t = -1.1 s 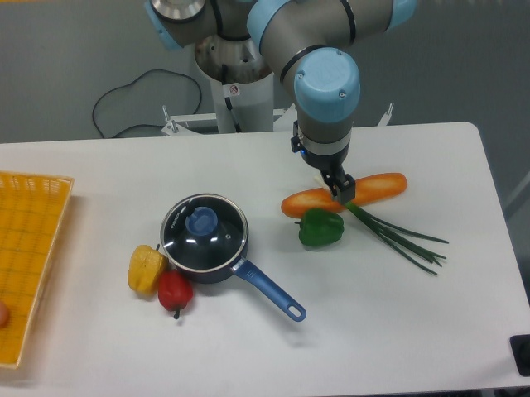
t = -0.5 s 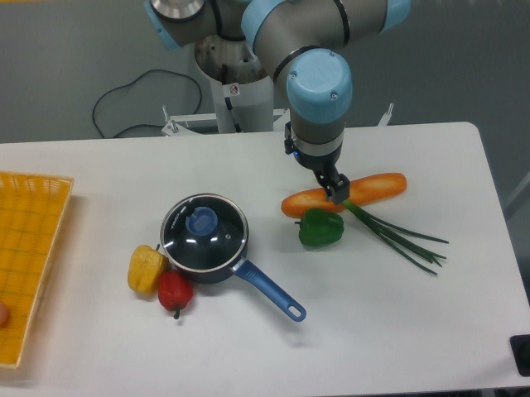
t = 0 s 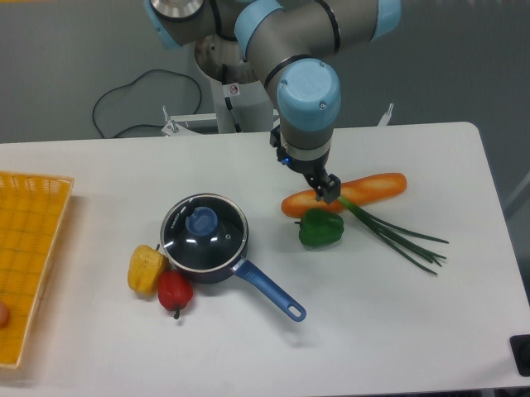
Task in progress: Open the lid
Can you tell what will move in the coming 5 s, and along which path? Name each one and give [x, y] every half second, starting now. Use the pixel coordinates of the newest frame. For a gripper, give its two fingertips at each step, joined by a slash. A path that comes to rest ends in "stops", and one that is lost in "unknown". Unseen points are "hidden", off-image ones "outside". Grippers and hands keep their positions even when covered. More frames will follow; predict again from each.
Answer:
gripper: [321, 194]/[290, 161] [303, 203]/[266, 174] [282, 213]/[243, 188] [253, 237]/[218, 207] [225, 246]/[193, 214] [222, 237]/[190, 208] [221, 238]/[186, 211] [220, 235]/[186, 208] [220, 235]/[187, 209] [216, 234]/[191, 215] [215, 233]/[194, 218]

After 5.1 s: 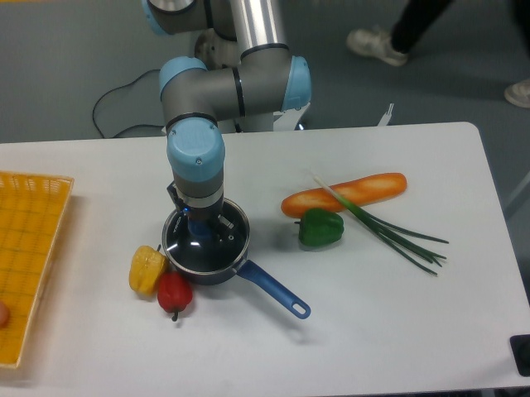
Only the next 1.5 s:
glass lid with blue knob: [206, 235] [207, 236] [220, 235] [251, 232]
gripper: [215, 233]/[194, 218] [217, 233]/[197, 220] [228, 231]/[209, 216] [259, 229]/[241, 213]

